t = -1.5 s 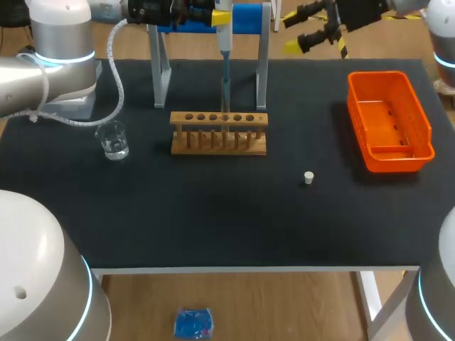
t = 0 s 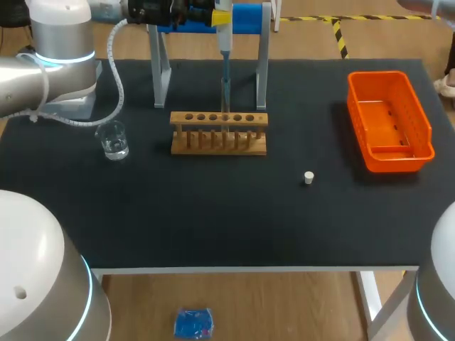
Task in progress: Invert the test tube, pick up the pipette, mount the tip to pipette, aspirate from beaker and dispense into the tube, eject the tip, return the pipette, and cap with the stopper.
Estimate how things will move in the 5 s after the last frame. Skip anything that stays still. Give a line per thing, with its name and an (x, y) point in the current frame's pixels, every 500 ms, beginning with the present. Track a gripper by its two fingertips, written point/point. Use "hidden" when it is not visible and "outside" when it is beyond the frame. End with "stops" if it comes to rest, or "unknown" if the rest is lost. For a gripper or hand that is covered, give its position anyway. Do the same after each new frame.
robot's right gripper: outside outside outside outside outside outside outside outside outside (274, 15)/outside (289, 71)/(288, 42)

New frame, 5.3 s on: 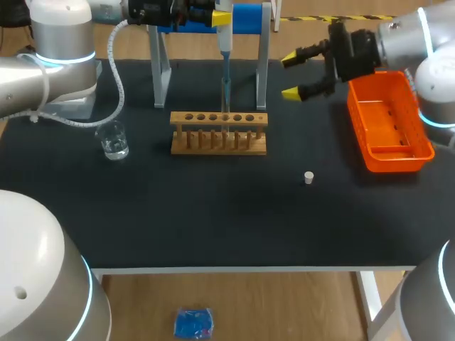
white and blue pipette: (225, 36) (225, 36) (225, 36) (225, 36) (225, 34) (225, 31) (225, 28) (225, 23) (225, 19) (226, 15) (226, 10)
robot's left gripper: (233, 8)/(231, 15) (233, 8)/(231, 15) (233, 8)/(231, 15) (233, 8)/(231, 15) (232, 7)/(231, 13) (233, 3)/(232, 10) outside/(232, 5) outside/(234, 2) outside outside outside
robot's right gripper: (281, 94)/(279, 66) (258, 102)/(257, 77) (251, 102)/(251, 78) stops

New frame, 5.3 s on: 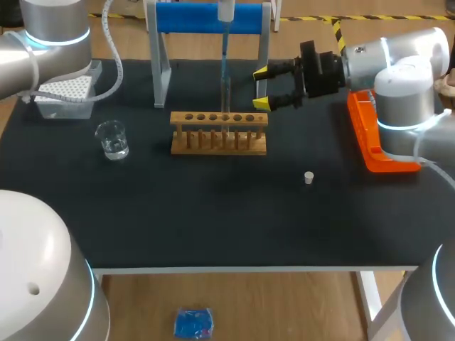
white and blue pipette: (226, 6) (226, 2) (203, 13) (190, 57) (203, 89) (212, 97) (216, 100) stops
robot's left gripper: outside outside outside (195, 31)/(195, 40) (209, 61)/(210, 69) (218, 69)/(220, 77) (223, 71)/(225, 79) stops
robot's right gripper: (251, 103)/(251, 79) (251, 103)/(251, 79) (251, 103)/(251, 79) (251, 103)/(251, 79) (251, 103)/(251, 79) (251, 103)/(251, 79) (251, 103)/(251, 79) (251, 103)/(251, 79) (272, 114)/(269, 87) (281, 131)/(271, 102) (257, 122)/(249, 94)

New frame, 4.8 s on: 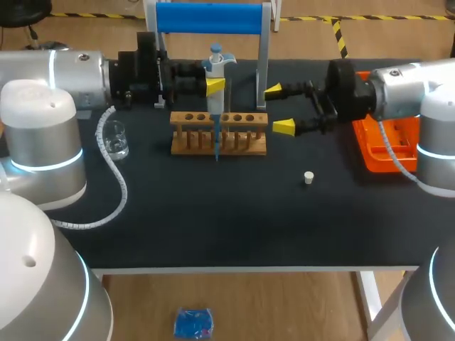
white and blue pipette: (217, 100) (217, 100) (217, 100) (217, 100) (217, 100) (217, 100) (218, 100) (242, 91) (296, 76) (356, 64) (400, 60)
robot's left gripper: (223, 72)/(225, 80) (223, 72)/(225, 80) (223, 72)/(225, 80) (223, 72)/(225, 80) (223, 72)/(225, 80) (223, 71)/(225, 79) (222, 69)/(225, 82) (221, 61)/(227, 90) stops
robot's right gripper: (270, 125)/(261, 98) (238, 120)/(231, 91) (216, 115)/(212, 86) (205, 109)/(204, 82) (202, 108)/(202, 83) (202, 99)/(202, 91) (203, 100)/(203, 92) (225, 92)/(225, 84) (284, 73)/(282, 66) (349, 61)/(347, 54) (390, 58)/(388, 50)

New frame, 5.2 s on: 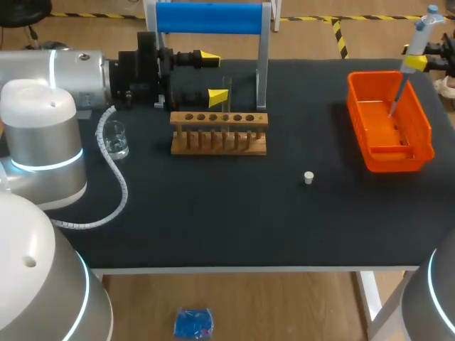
white and blue pipette: (413, 60) (422, 65) (421, 68) (417, 69) stops
robot's left gripper: (221, 61)/(227, 90) (221, 61)/(227, 90) (221, 61)/(227, 90) (221, 61)/(227, 90) (221, 61)/(227, 90) (220, 61)/(228, 89) (259, 23)/(269, 50) outside/(322, 23) outside/(371, 17) (384, 0)/(402, 23) (392, 0)/(411, 23)
robot's right gripper: (402, 58)/(399, 51) (412, 62)/(410, 55) (413, 65)/(410, 58) (408, 67)/(405, 60) stops

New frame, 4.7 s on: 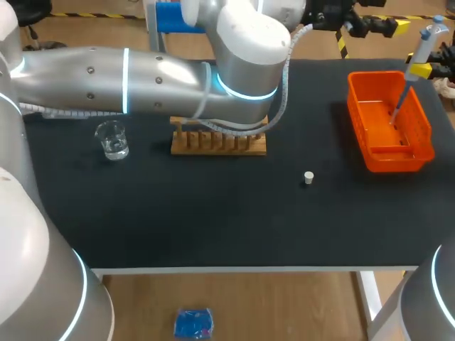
robot's left gripper: (390, 0)/(409, 23) (393, 2)/(409, 21) (399, 10)/(402, 13) (402, 10)/(402, 10) (411, 8)/(411, 8) (420, 9)/(420, 9) (426, 14)/(426, 14) (431, 19)/(431, 19) stops

